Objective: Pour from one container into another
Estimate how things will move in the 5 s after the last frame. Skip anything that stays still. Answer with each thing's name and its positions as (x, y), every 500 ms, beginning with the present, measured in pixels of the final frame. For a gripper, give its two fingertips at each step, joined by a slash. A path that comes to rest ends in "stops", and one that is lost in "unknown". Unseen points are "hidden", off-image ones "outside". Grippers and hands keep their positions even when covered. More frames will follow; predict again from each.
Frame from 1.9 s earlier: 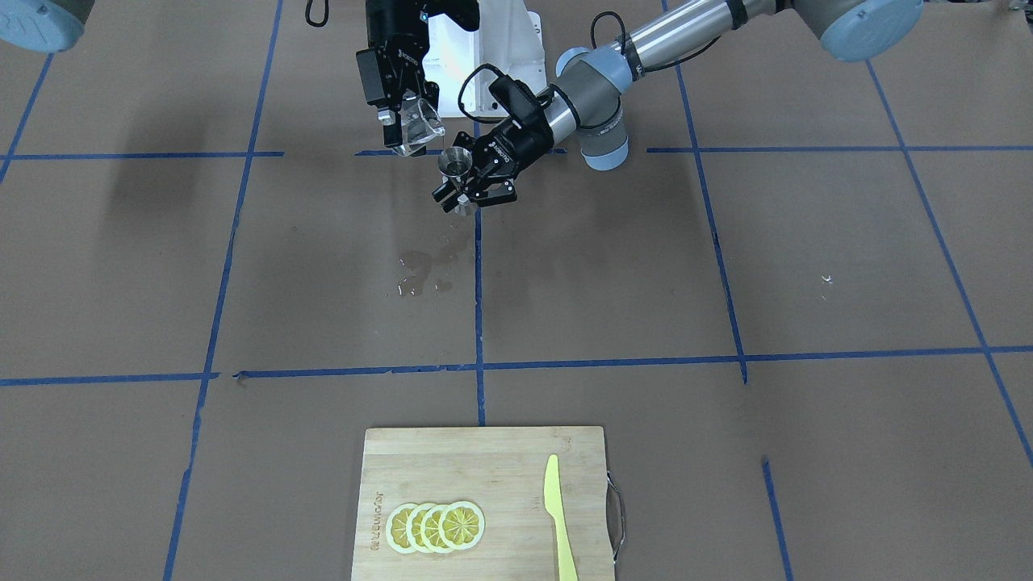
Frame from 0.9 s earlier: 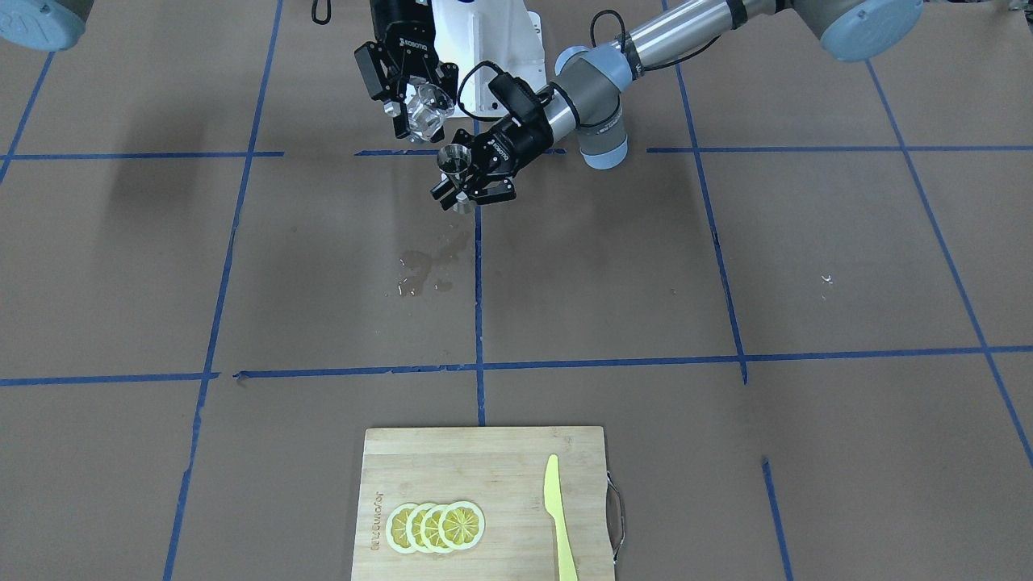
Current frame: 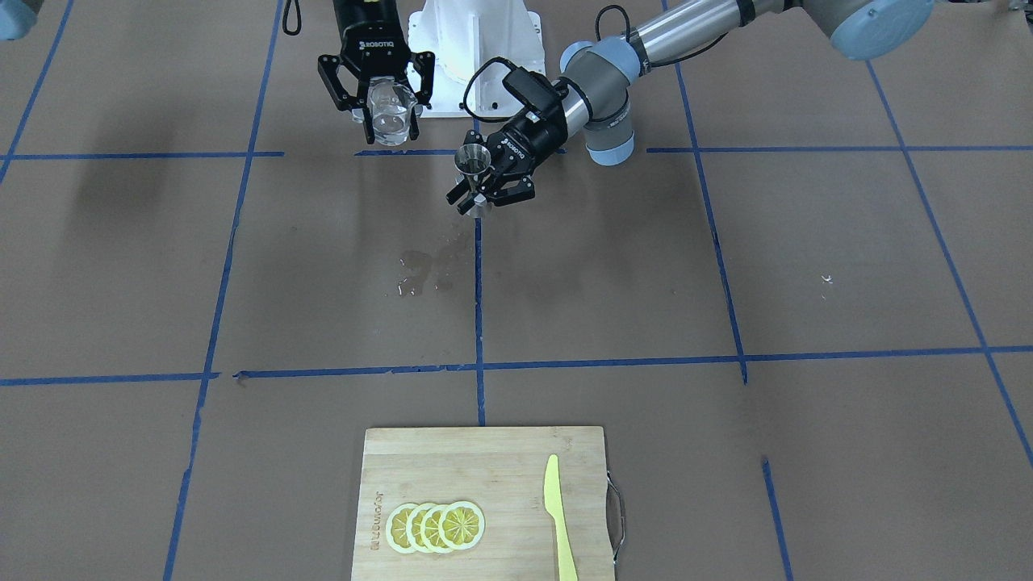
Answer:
small clear glass cup: (389, 113) (337, 141) (295, 165) (283, 180) (276, 194) (270, 204) (264, 213) stops
steel double-cone jigger: (475, 176) (537, 195) (607, 218) (699, 243) (792, 248) (842, 254) (872, 258) (888, 263) (879, 265) (871, 268) (866, 269)
robot's left gripper: (456, 211)/(448, 202) (501, 227)/(490, 220) (603, 265)/(590, 261) (693, 296)/(678, 293) (780, 294)/(765, 292) (853, 289)/(839, 287) (889, 293)/(878, 292) (894, 299)/(882, 299) (885, 303)/(873, 304) (872, 302)/(861, 302) (866, 302)/(855, 302)
robot's right gripper: (414, 135)/(375, 139) (348, 170)/(308, 173) (317, 190)/(275, 192) (306, 205)/(264, 207) (299, 220)/(258, 221) (290, 237)/(249, 238) stops

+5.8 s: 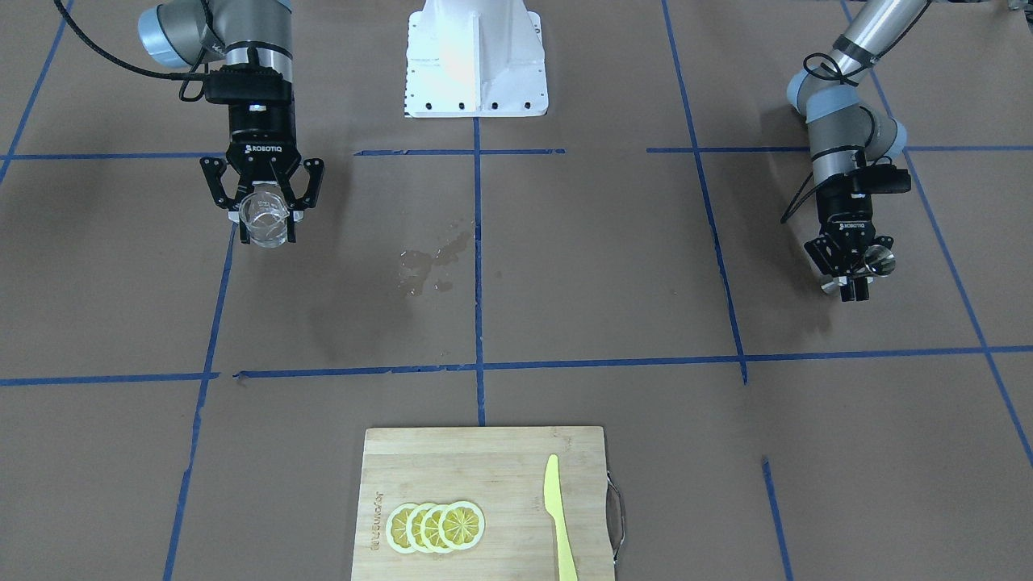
robot's left gripper: (860, 301)/(849, 302) (860, 301)/(847, 301) (870, 295)/(829, 297) (863, 287)/(812, 287) (869, 274)/(819, 271) (869, 254)/(821, 249) (914, 226)/(865, 219) (969, 204)/(919, 199) (957, 205)/(910, 199) (964, 221)/(913, 215) (990, 267)/(930, 260)

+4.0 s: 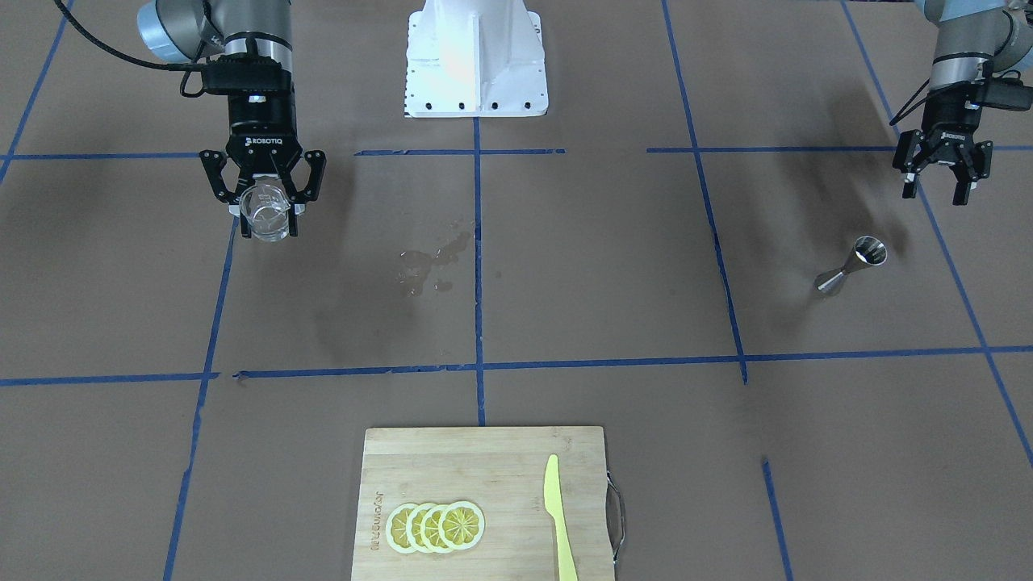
small clear glass cup: (266, 210) (266, 214) (265, 218) (269, 226) (274, 235) (270, 253) (266, 270) (258, 280) (249, 284) stops
robot's left gripper: (956, 205)/(909, 199) (965, 223)/(915, 216) (991, 271)/(931, 264) outside/(970, 328) outside/(1007, 336) outside/(1000, 318) stops
robot's right gripper: (289, 236)/(248, 238) (289, 237)/(248, 238) (288, 242)/(248, 243) (287, 246)/(246, 247) (293, 258)/(254, 259) (305, 284)/(271, 287) (291, 296)/(258, 299) (280, 303)/(247, 305) (271, 307)/(238, 309) stops

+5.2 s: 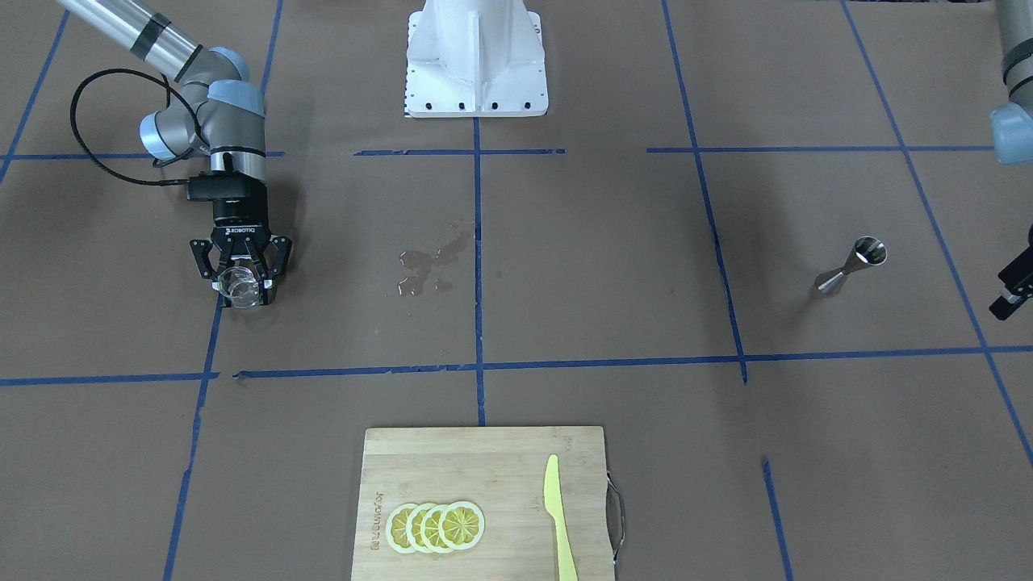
robot's left gripper: outside/(998, 316) outside/(998, 315) outside/(998, 313) outside/(997, 312) outside/(997, 312) outside/(997, 312) outside/(996, 310) outside/(997, 311) outside/(997, 311) outside/(997, 313) outside
robot's right gripper: (262, 308)/(229, 309) (269, 301)/(219, 305) (269, 295)/(210, 301) (269, 283)/(210, 289) (259, 248)/(199, 256) (215, 228)/(155, 238) (138, 223)/(76, 234) (93, 256)/(27, 266) (48, 313)/outside outside outside

